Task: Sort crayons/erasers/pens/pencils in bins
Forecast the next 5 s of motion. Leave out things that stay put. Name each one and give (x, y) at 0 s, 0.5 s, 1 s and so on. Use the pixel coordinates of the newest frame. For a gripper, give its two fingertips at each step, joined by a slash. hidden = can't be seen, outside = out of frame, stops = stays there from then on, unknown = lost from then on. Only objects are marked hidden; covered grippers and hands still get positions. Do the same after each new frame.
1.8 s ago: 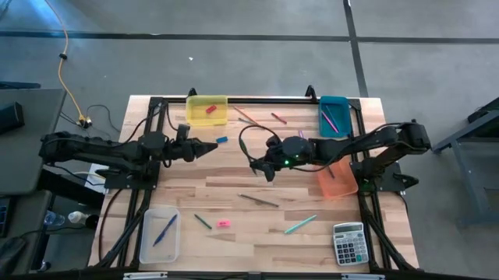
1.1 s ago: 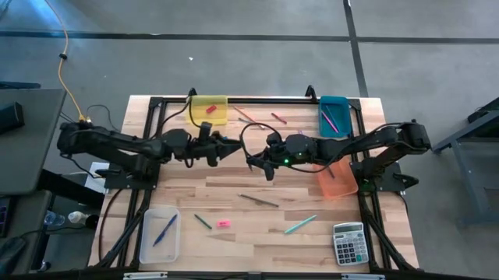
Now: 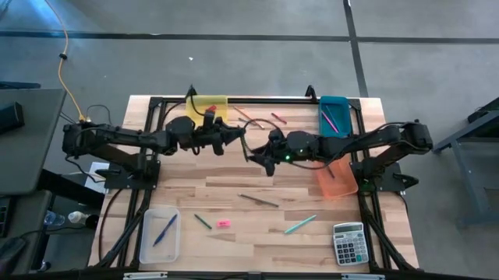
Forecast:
green pen: (244, 145) (215, 175) (187, 203) (169, 225) (158, 240) (161, 243) stops
robot's left gripper: (246, 131)/(246, 131) (229, 145)/(229, 145) (196, 193)/(196, 194) (170, 206)/(170, 207) (171, 229)/(171, 229) (168, 227)/(172, 230) (179, 220)/(181, 224) (218, 162)/(218, 162) (240, 145)/(240, 145) (248, 142)/(248, 142) (251, 143)/(251, 143)
robot's right gripper: (248, 156)/(251, 151) (272, 139)/(274, 135) (276, 131)/(276, 131) (276, 129)/(276, 129) (276, 127)/(276, 127) (276, 125)/(276, 125) (275, 126)/(275, 126) (271, 124)/(271, 124) (272, 120)/(272, 120) (274, 123)/(274, 123) (275, 132)/(275, 132)

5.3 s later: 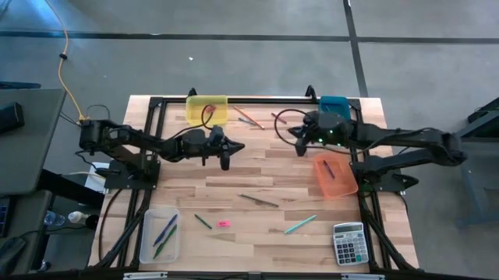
robot's right gripper: (289, 130)/(289, 130) (307, 147)/(307, 147) (304, 144)/(306, 143) (286, 127)/(292, 124) (281, 119)/(287, 114) (281, 119)/(285, 113) (279, 120)/(283, 115) (280, 124)/(284, 120) (284, 123)/(285, 123) (288, 118)/(288, 118) (320, 134)/(320, 134)

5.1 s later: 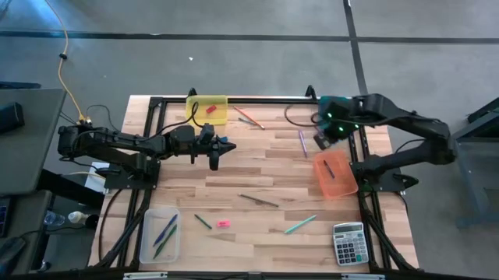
red crayon: hidden (328, 168) (327, 172) (327, 175) (327, 178) stops
robot's left gripper: (236, 146)/(236, 146) (236, 146)/(236, 146) (236, 146)/(236, 146) (236, 147)/(236, 147) (236, 151)/(236, 151) (235, 153)/(235, 153) (221, 146)/(221, 146) (236, 164)/(236, 164) (234, 152)/(234, 152) (219, 138)/(221, 141) (214, 134)/(218, 140)
robot's right gripper: (327, 138)/(327, 138) (342, 167)/(343, 167) (340, 176)/(340, 176) (334, 176)/(334, 176) (331, 177)/(337, 176) (284, 151)/(285, 151) (268, 143)/(268, 143) (253, 135)/(253, 135) (263, 153)/(263, 153) (263, 144)/(263, 144) (257, 140)/(257, 140)

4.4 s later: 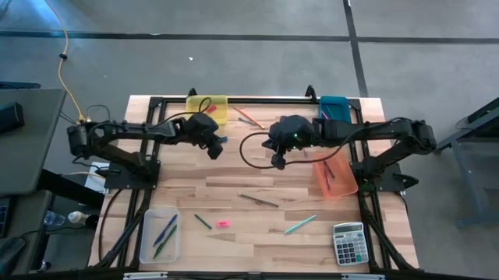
blue eraser: (222, 140) (222, 140) (222, 140) (222, 140) (220, 142) (215, 145) (211, 122) (209, 103) hidden hidden hidden
robot's left gripper: (221, 139)/(222, 141) (214, 134)/(218, 140) (219, 134)/(222, 141) (221, 136)/(224, 143) (220, 143)/(221, 147) (213, 145)/(214, 147) (209, 122)/(210, 123) (211, 108)/(212, 109) (213, 110)/(215, 112) (214, 101)/(218, 104) (222, 105)/(222, 105)
robot's right gripper: (263, 146)/(263, 146) (257, 140)/(257, 140) (257, 140)/(257, 140) (257, 139)/(257, 139) (258, 136)/(258, 136) (258, 136)/(258, 136) (257, 135)/(257, 135) (256, 132)/(256, 132) stops

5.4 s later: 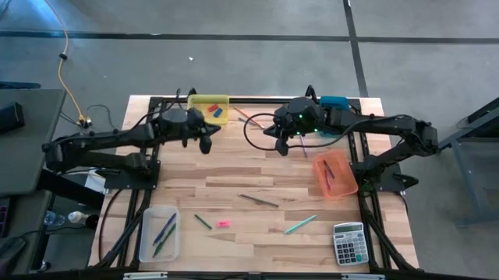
dark gray pencil: (259, 201) (259, 201) (259, 201) (259, 201) (259, 201) hidden hidden (260, 201) (268, 183) (290, 147) (318, 124)
robot's left gripper: (221, 128)/(221, 128) (220, 136)/(220, 136) (221, 150)/(221, 150) (216, 178)/(216, 178) (209, 190)/(209, 190) (208, 187)/(208, 187) (208, 189)/(208, 189) (208, 186)/(208, 186) (210, 174)/(210, 174) (214, 166)/(214, 166) (215, 163)/(215, 163)
robot's right gripper: (264, 133)/(264, 133) (265, 121)/(265, 121) (263, 121)/(263, 121) (267, 167)/(267, 167) (273, 194)/(273, 194) (258, 204)/(262, 197) (258, 202)/(261, 196) (260, 199)/(260, 199) (258, 191)/(258, 191) (304, 128)/(305, 127) (328, 110)/(329, 109)

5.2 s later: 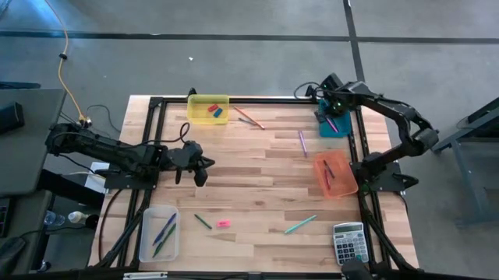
green crayon: (203, 222) (203, 222) (203, 222) (203, 222) (203, 222) (203, 222) (203, 222) (205, 218) (209, 211) (222, 188) (235, 160)
robot's left gripper: (215, 163)/(215, 163) (215, 164)/(215, 164) (215, 167)/(215, 167) (215, 168)/(215, 168) (207, 189)/(207, 189) (200, 208)/(199, 210) (200, 215)/(197, 220) (199, 217)/(198, 218) (203, 211)/(203, 211) (218, 191)/(218, 191) (232, 165)/(232, 165)
robot's right gripper: (332, 116)/(332, 116) (331, 116)/(332, 115) (329, 117)/(334, 115) (293, 117)/(293, 117) (279, 138)/(279, 138) (279, 140)/(279, 140) (276, 141)/(276, 141) (273, 144)/(273, 144) (273, 148)/(273, 148) (264, 160)/(264, 160) (256, 158)/(256, 153)

